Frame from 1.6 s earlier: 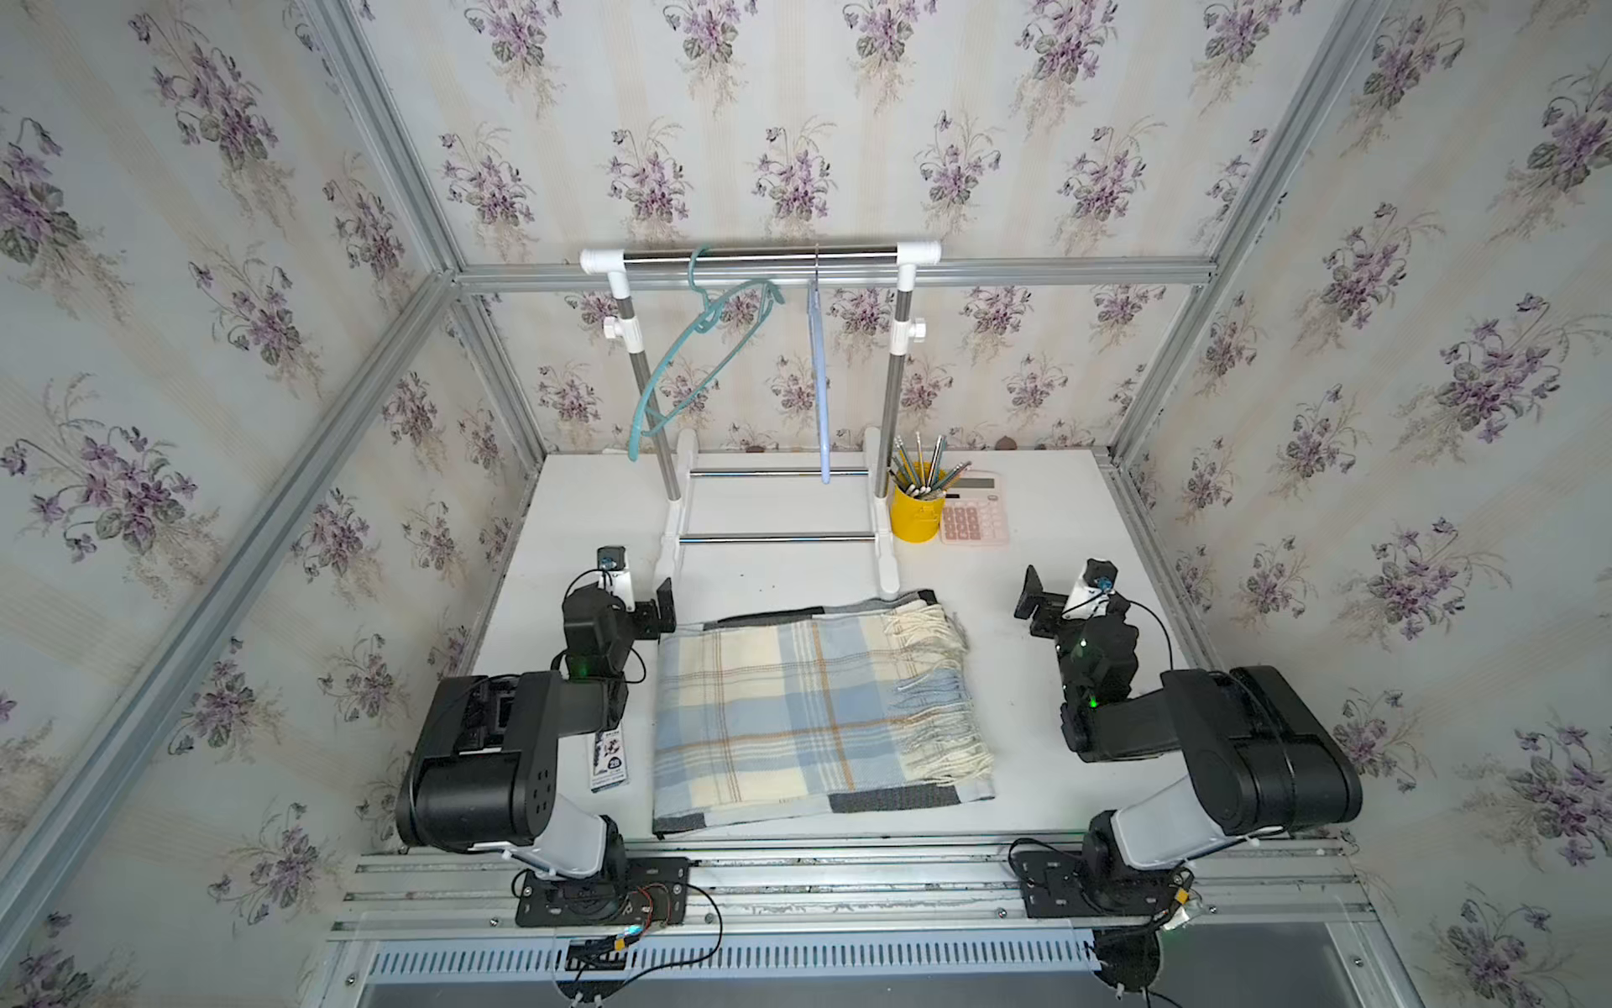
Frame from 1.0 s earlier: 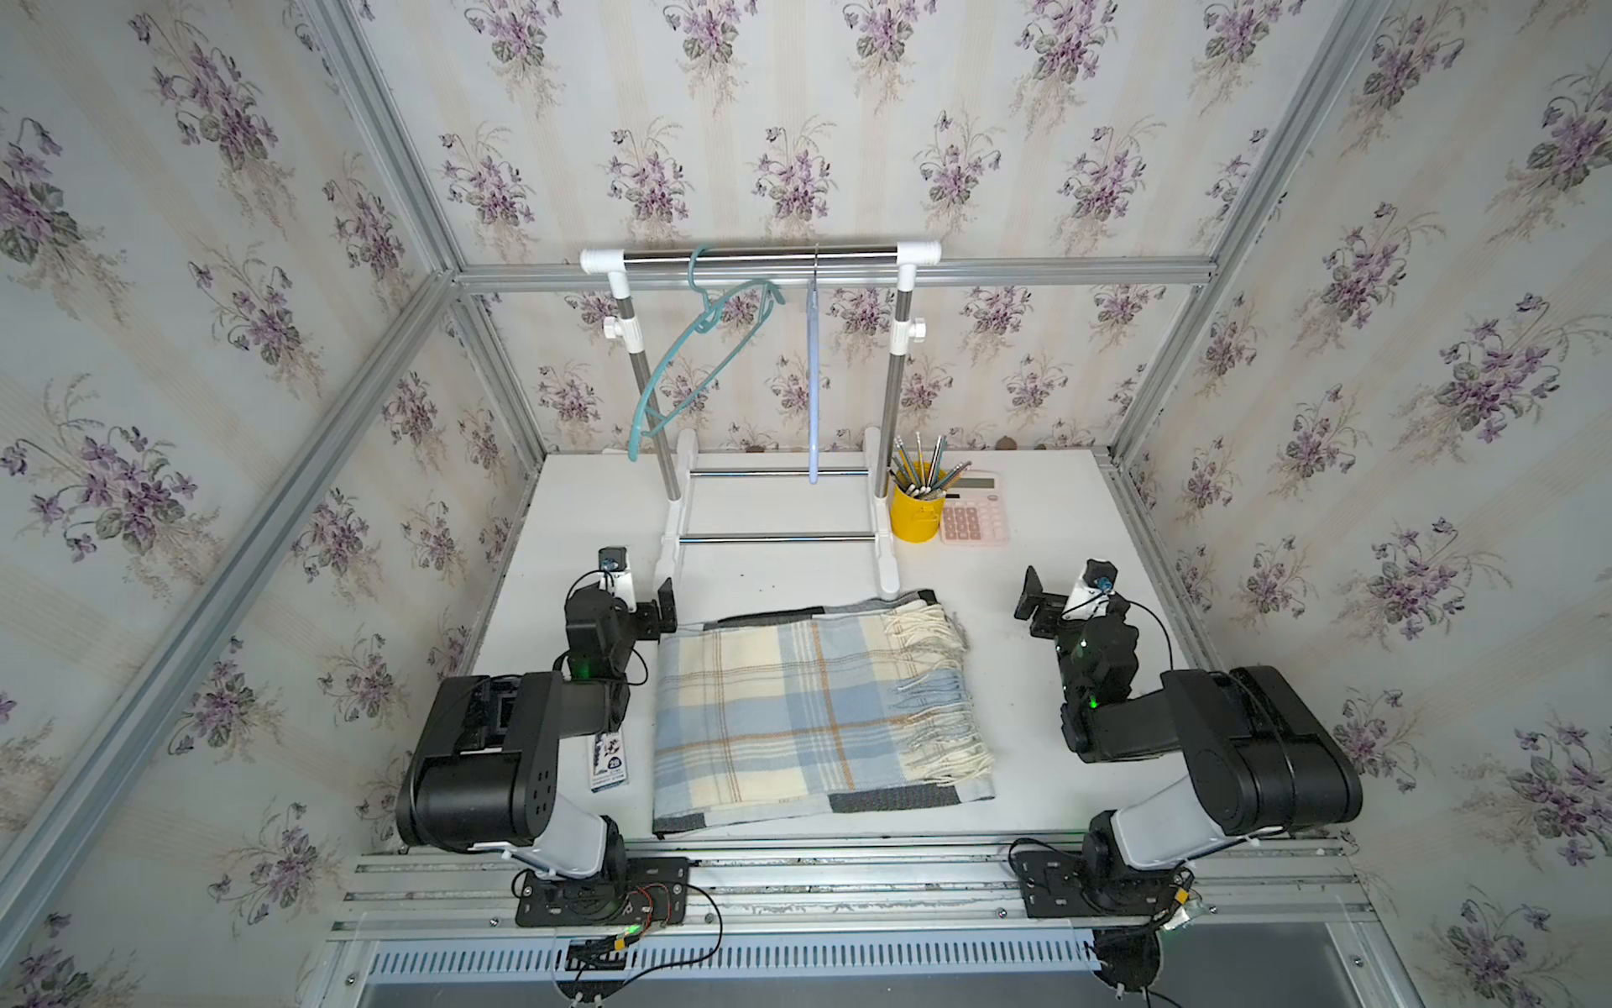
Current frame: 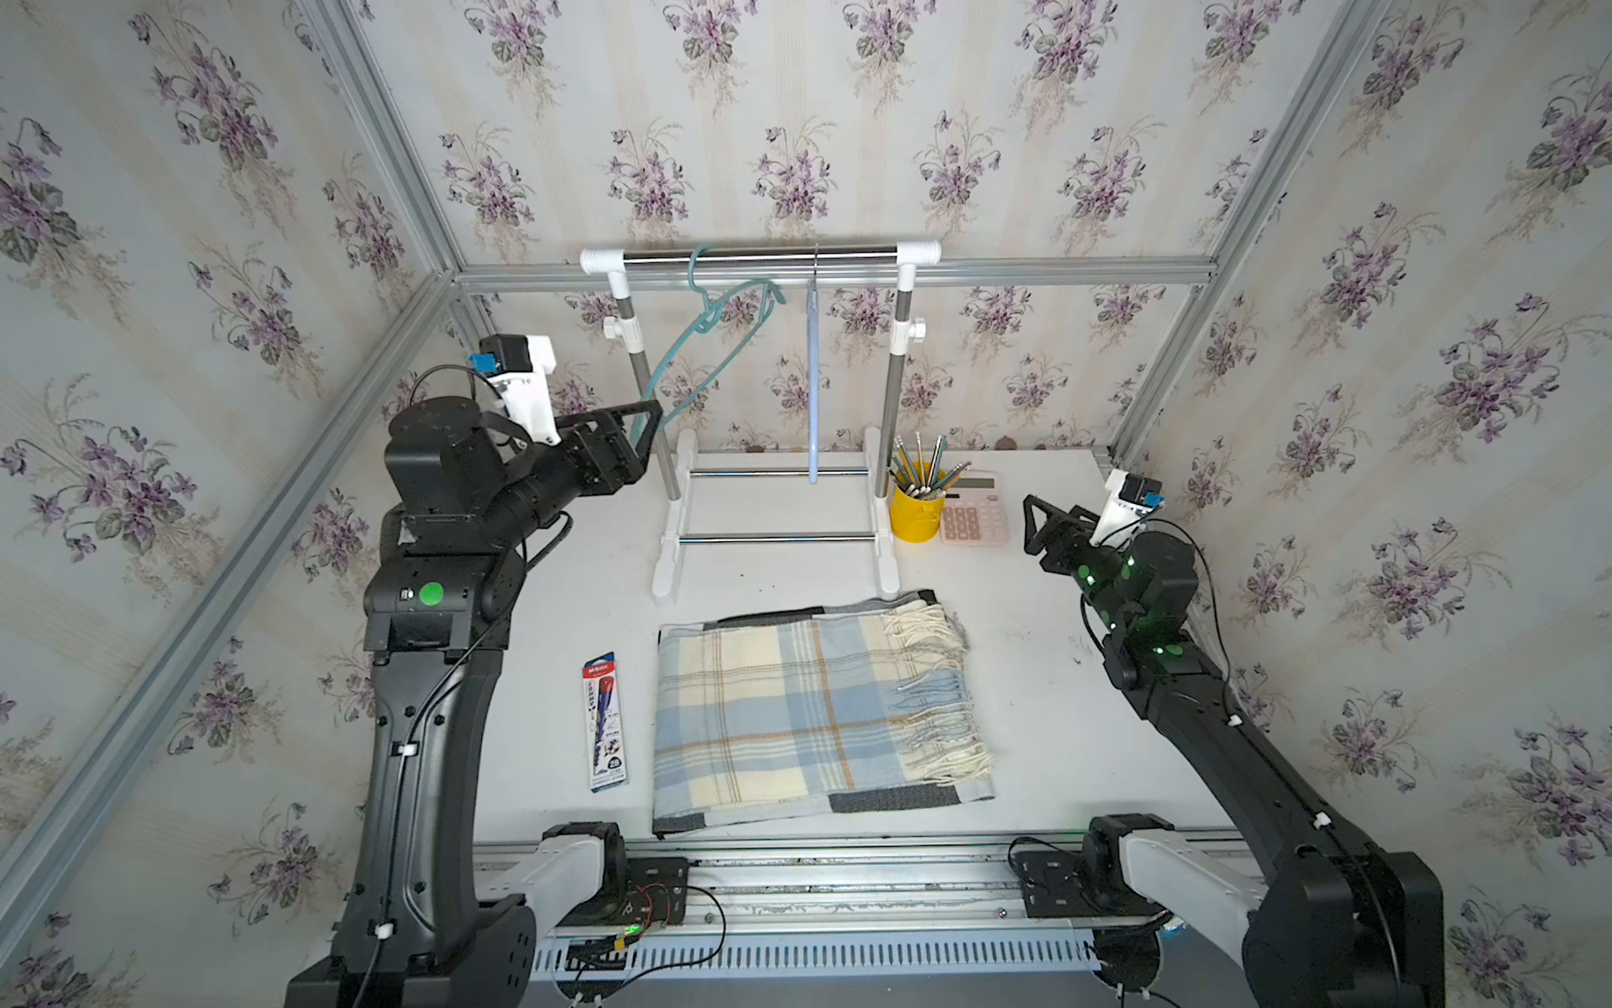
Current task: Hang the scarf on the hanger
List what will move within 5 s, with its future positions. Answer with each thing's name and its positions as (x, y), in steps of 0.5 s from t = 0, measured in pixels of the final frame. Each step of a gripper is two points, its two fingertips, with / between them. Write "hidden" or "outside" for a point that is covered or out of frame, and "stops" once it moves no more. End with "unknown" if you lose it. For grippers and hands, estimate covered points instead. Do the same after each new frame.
teal plastic hanger: (698, 348) (698, 348) (698, 348) (698, 348) (701, 347) (707, 343) (666, 411) (612, 521) (575, 598) (564, 625) (586, 612)
robot's left gripper: (610, 414)/(657, 406) (776, 356)/(828, 356) (757, 370)/(811, 373) (629, 338)/(689, 345) (682, 357)/(692, 359) (678, 339)/(684, 340) (628, 395)/(634, 396) (569, 554)/(576, 552) (539, 631)/(546, 629) (538, 651)/(544, 649) (543, 648)/(550, 646)
robot's right gripper: (1029, 499)/(1073, 509) (1004, 537)/(1043, 547) (996, 547)/(1032, 556) (992, 552)/(1027, 560) (991, 555)/(1026, 563) (989, 557)/(1024, 565) (988, 554)/(1022, 562) (966, 559)/(995, 561) (729, 721)/(756, 700) (643, 748)/(676, 724) (672, 727)/(675, 725)

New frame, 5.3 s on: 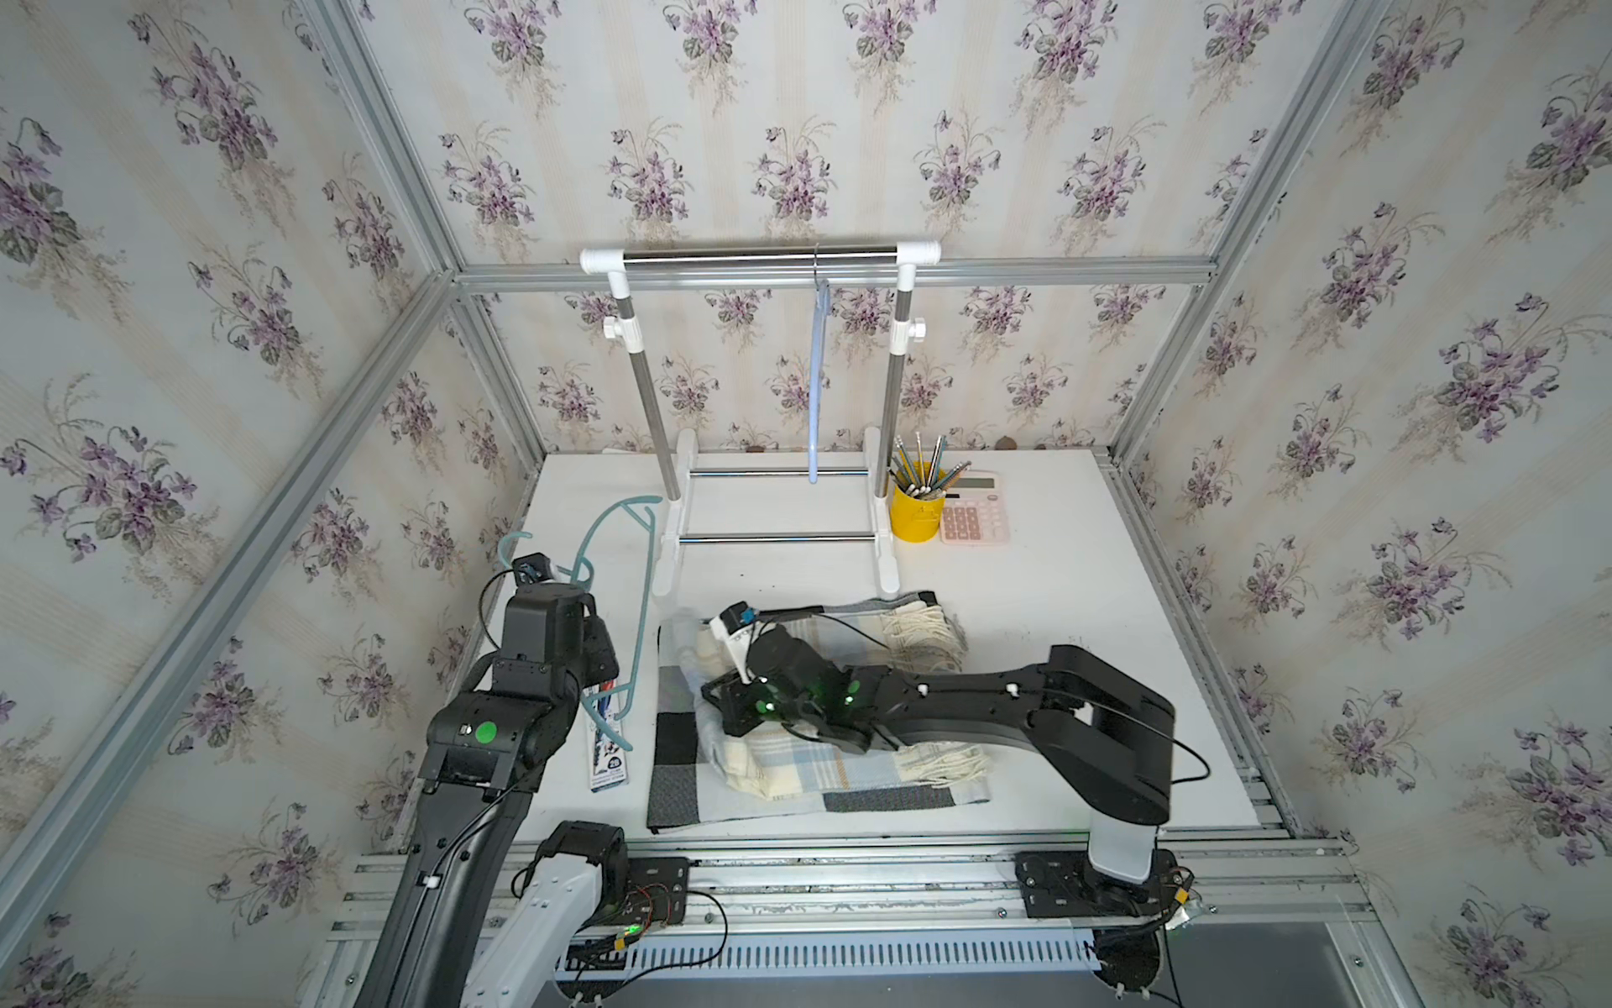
teal plastic hanger: (600, 605) (682, 626) (730, 649) (742, 671) (749, 685) (760, 693) (771, 701) (782, 686) (795, 668) (808, 654) (819, 644)
blue and cream plaid scarf: (821, 703) (857, 696) (867, 698) stops
robot's left gripper: (574, 635)/(580, 633) (653, 637)/(659, 637) (713, 672)/(719, 672) (719, 684)/(724, 684) (745, 694)/(750, 695) (765, 698)/(782, 702) (788, 704)/(804, 710) (798, 697)/(803, 698) (802, 683)/(806, 684) (821, 683)/(825, 684) (822, 682)/(827, 684)
robot's right gripper: (704, 691)/(707, 689) (819, 650)/(820, 650) (792, 651)/(794, 651) (746, 681)/(748, 681) (749, 684)/(756, 684) (770, 679)/(777, 680) (784, 672)/(793, 672) (802, 664)/(810, 666) (852, 642)/(876, 644) (855, 607)/(875, 602) (851, 617)/(852, 617)

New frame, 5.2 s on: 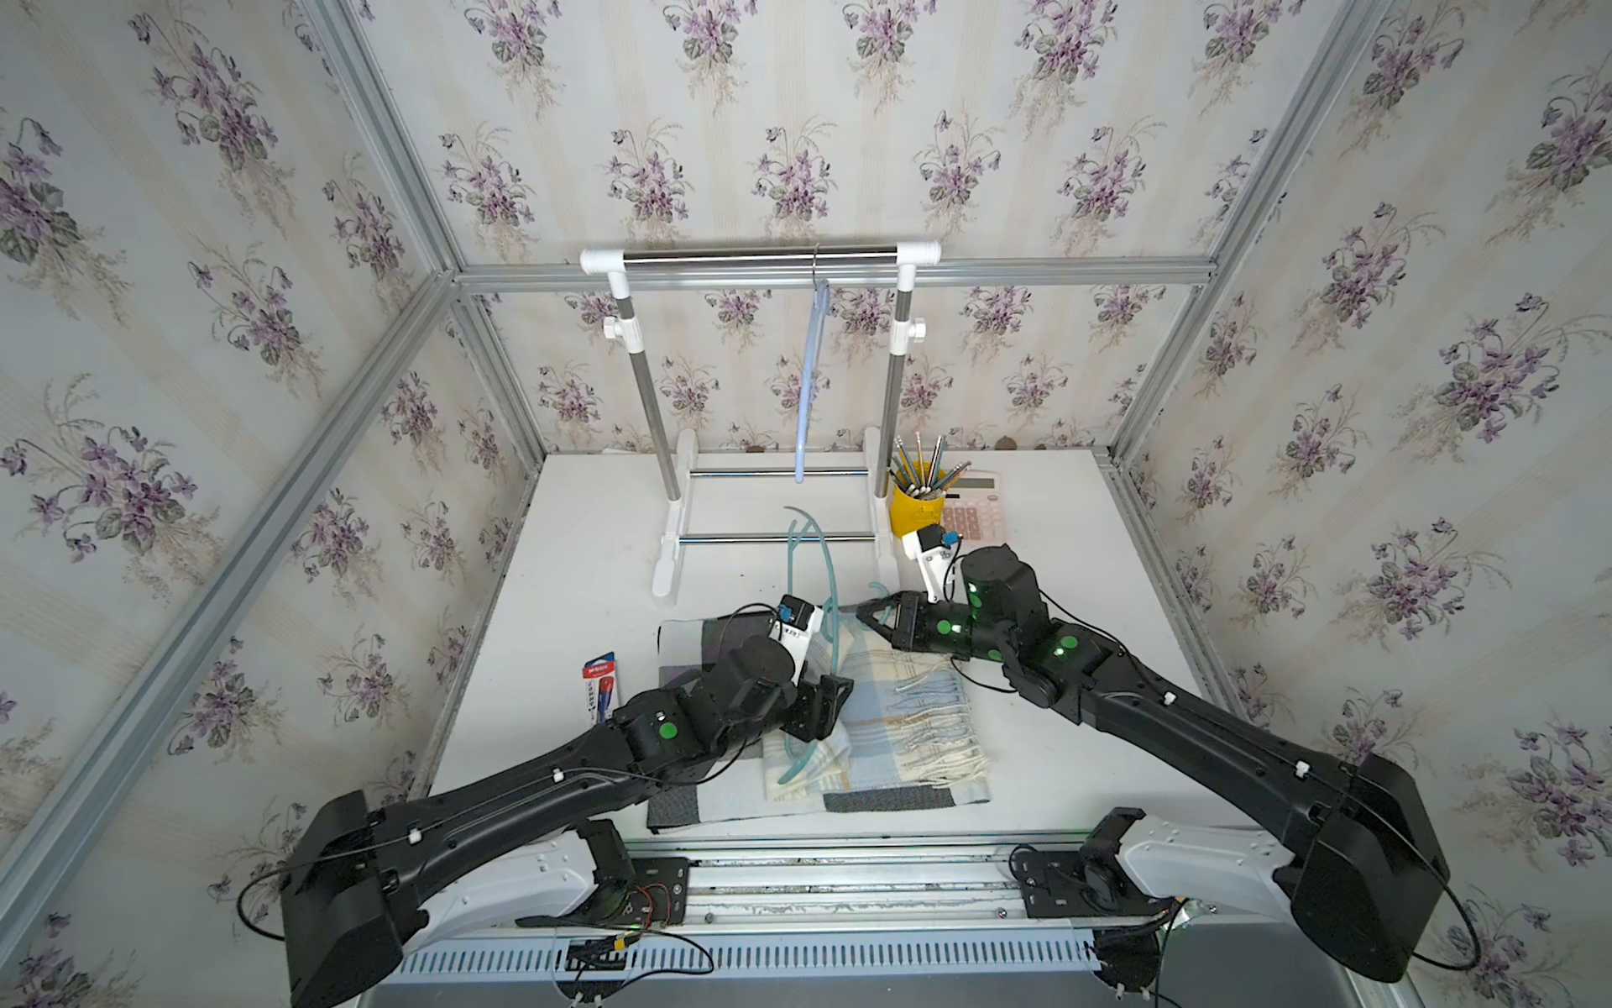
teal plastic hanger: (824, 640) (880, 598) (912, 621) (916, 637) (882, 663) (836, 688) (851, 703) stops
robot's left gripper: (808, 666)/(850, 685) (718, 647)/(781, 654) (799, 629)/(850, 633) (806, 672)/(818, 674) (760, 645)/(763, 645) (782, 656)/(785, 656) (847, 674)/(850, 674) (837, 666)/(859, 670) (829, 687)/(835, 689) (875, 721)/(877, 722) (825, 657)/(854, 665)
robot's right gripper: (860, 611)/(863, 611) (935, 580)/(937, 581) (966, 607)/(969, 608) (966, 617)/(969, 618) (920, 634)/(922, 635) (878, 646)/(881, 648) (886, 653)/(889, 654) stops

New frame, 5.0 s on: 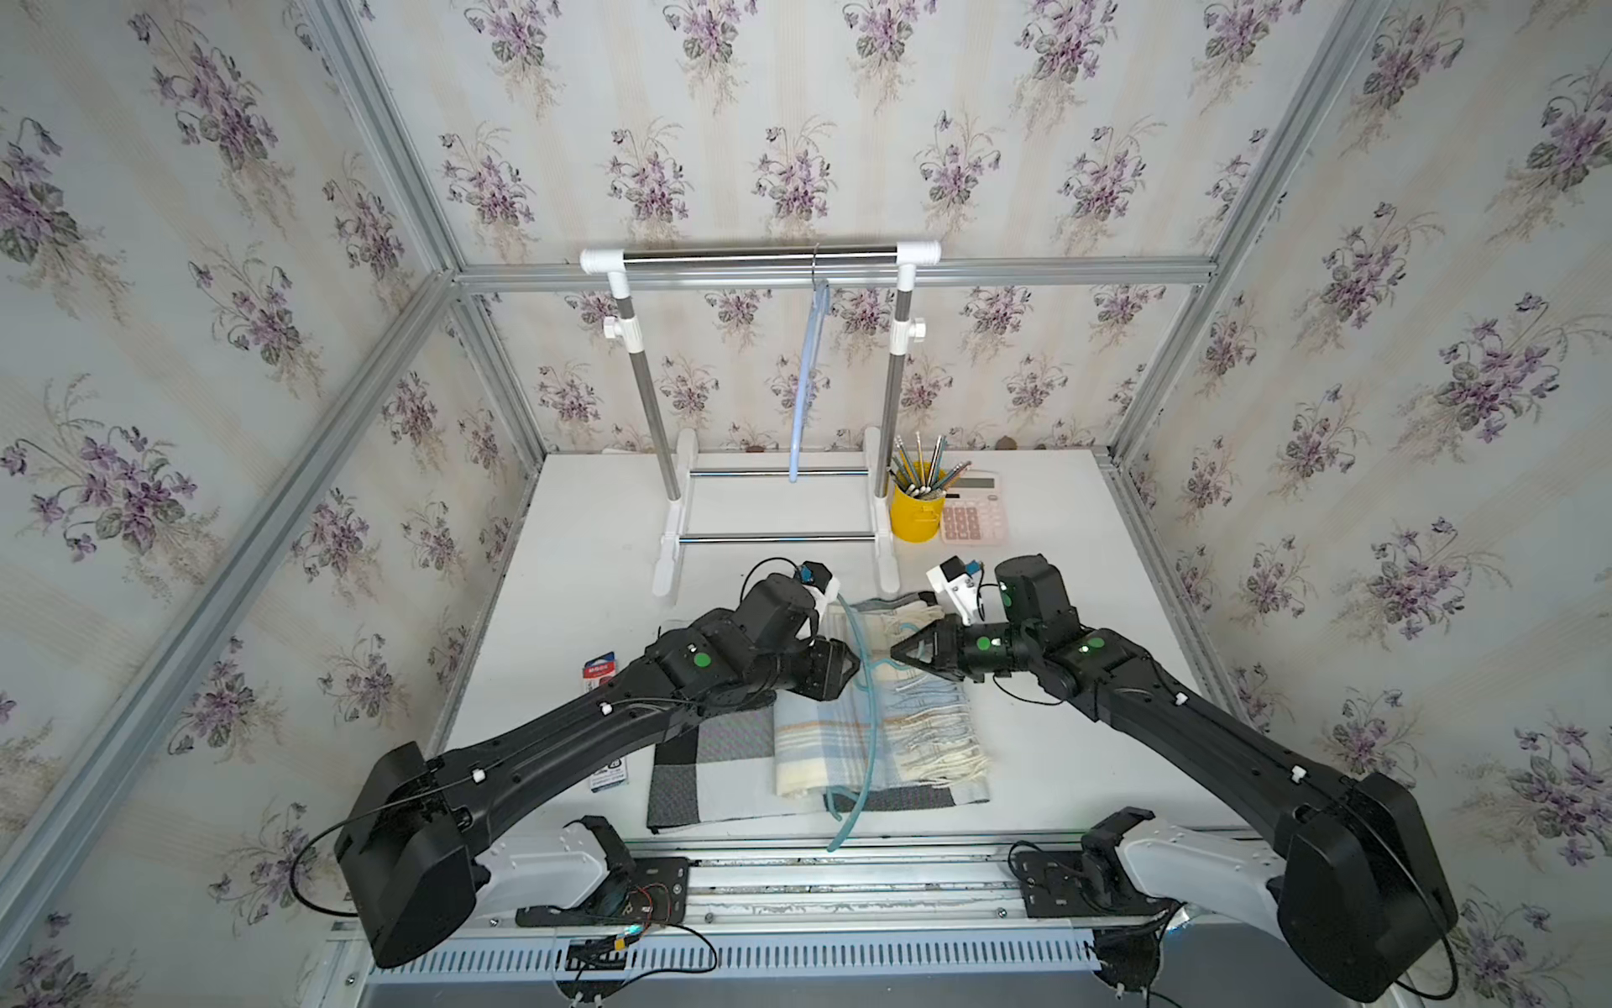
teal plastic hanger: (856, 703) (844, 701) (816, 675) (810, 678) (802, 681) (798, 685) (798, 685) (796, 682) (805, 686) (820, 660) (811, 645)
blue and cream plaid scarf: (874, 701) (870, 701) (864, 701) (864, 701) (864, 701) (864, 701) (864, 700) (866, 697) (885, 692) (894, 682) (878, 665)
robot's left gripper: (828, 658)/(859, 667) (850, 714)/(881, 733) (828, 712)/(829, 713) (820, 712)/(825, 713) (811, 711)/(815, 712) (808, 711)/(813, 711) (808, 711)/(813, 711) (807, 696)/(812, 696) (815, 697)/(819, 696) (825, 676)/(829, 675) (830, 642)/(834, 641)
robot's right gripper: (893, 652)/(895, 654) (879, 639)/(884, 641) (864, 646)/(871, 649) (884, 631)/(903, 638) (846, 671)/(864, 679) (830, 682)/(850, 689) (829, 690)/(844, 694) (847, 660)/(849, 660) (918, 676)/(920, 677) (940, 655)/(942, 657) (927, 659)/(929, 660)

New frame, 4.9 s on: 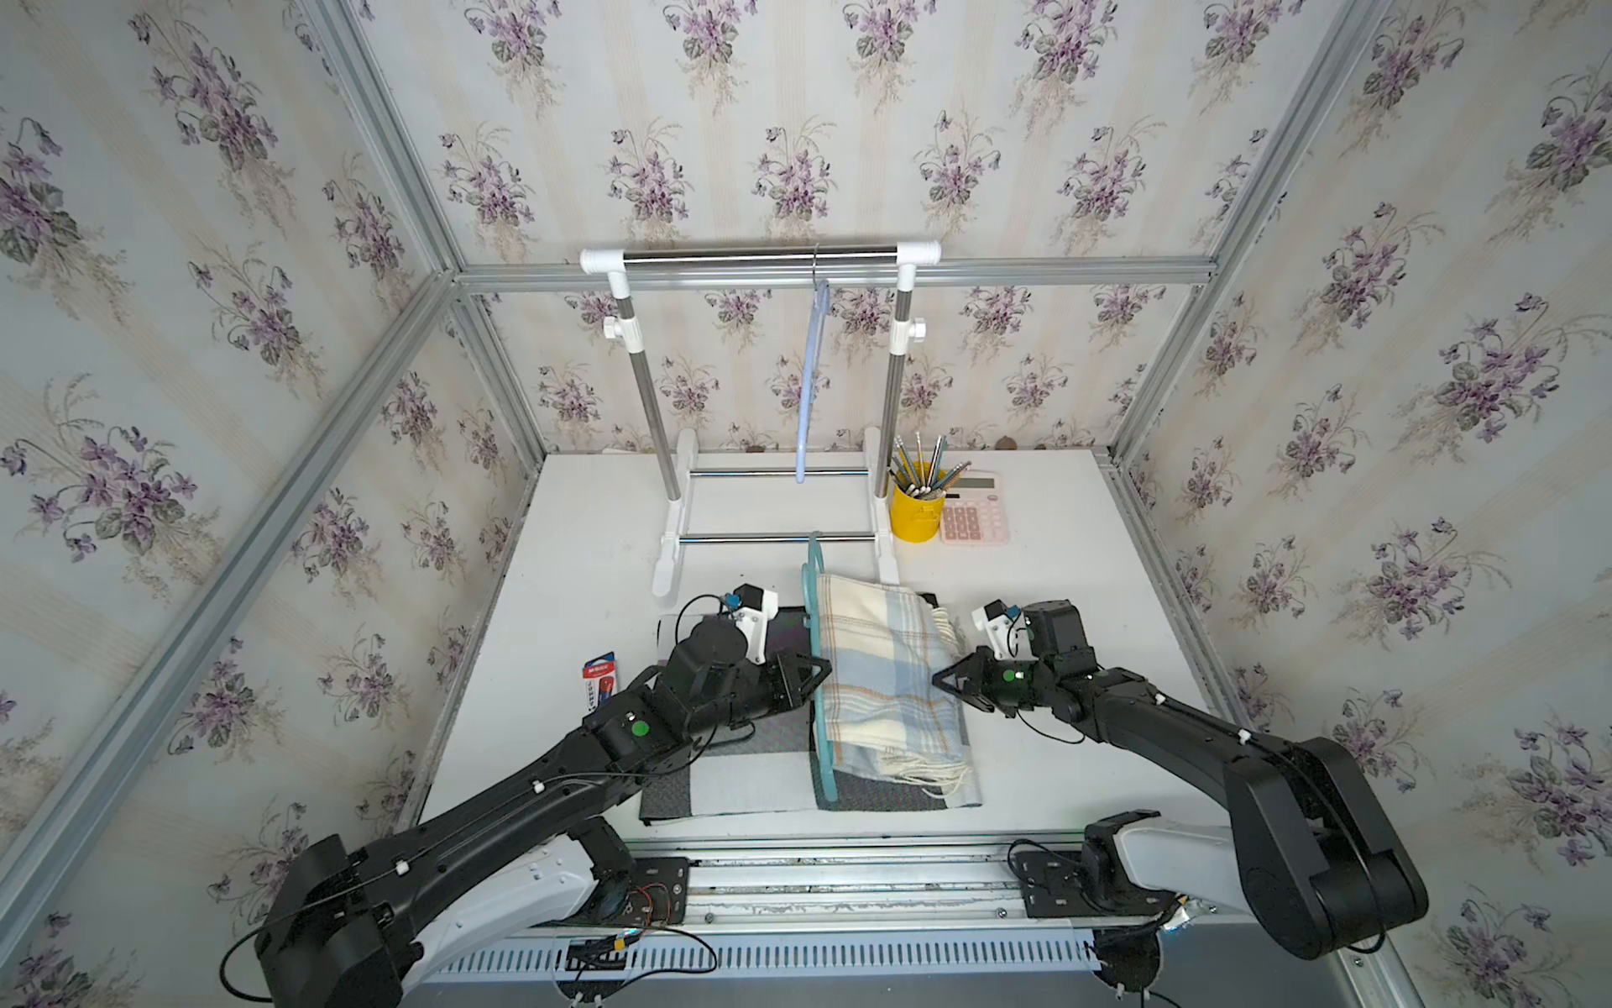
teal plastic hanger: (819, 668) (791, 580) (766, 602) (758, 610) (757, 614) (766, 621) (738, 602) (698, 597) (672, 541) (655, 454) (657, 378)
blue and cream plaid scarf: (894, 688) (834, 600) (809, 621) (804, 638) (807, 641) (810, 647) (753, 638) (724, 635) (700, 587) (690, 497) (695, 424)
robot's left gripper: (824, 666)/(828, 665) (804, 583)/(808, 582) (775, 601)/(779, 600) (767, 610)/(772, 609) (766, 615)/(771, 614) (783, 615)/(787, 614) (753, 595)/(755, 592) (707, 587)/(709, 584) (688, 553)/(691, 551) (665, 438)/(667, 435) (664, 370)/(666, 367)
robot's right gripper: (935, 680)/(937, 682) (899, 612)/(900, 613) (870, 639)/(871, 641) (876, 668)/(877, 670) (874, 668)/(875, 669) (866, 665)/(867, 669) (865, 639)/(878, 646) (881, 640)/(896, 639) (883, 649)/(899, 648) stops

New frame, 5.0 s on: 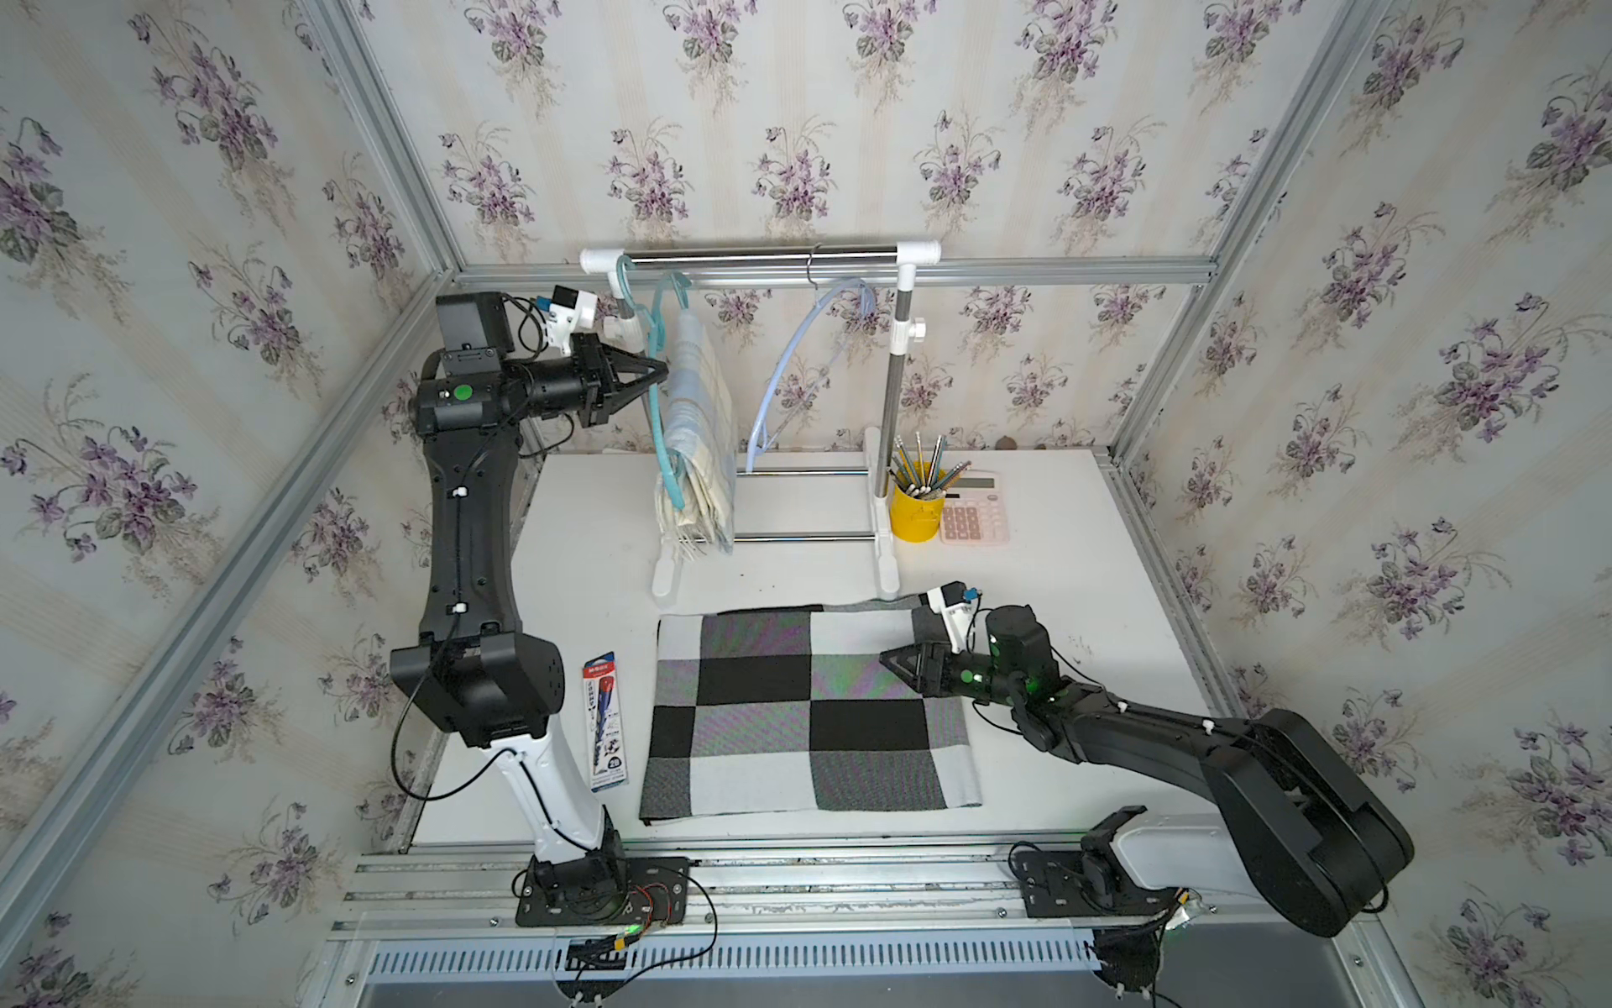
teal plastic hanger: (657, 378) (670, 348) (680, 360) (680, 350) (673, 340) (673, 343) stops
robot's left gripper: (664, 370)/(666, 367) (676, 334)/(676, 331) (688, 351)/(688, 348) (684, 336)/(683, 332) (677, 320)/(675, 315) (677, 324)/(675, 319) (679, 338)/(677, 333) (637, 400)/(622, 356) (589, 526)/(607, 494) (613, 642)/(642, 612) (623, 647)/(649, 617)
robot's right gripper: (882, 657)/(898, 658) (881, 656)/(898, 655) (881, 657)/(897, 657) (882, 657)/(898, 657) (882, 657)/(898, 657) (882, 660)/(898, 660) (882, 660)/(898, 661) (881, 642)/(900, 641) (824, 492)/(848, 490) (745, 379)/(770, 384) (748, 369)/(753, 370)

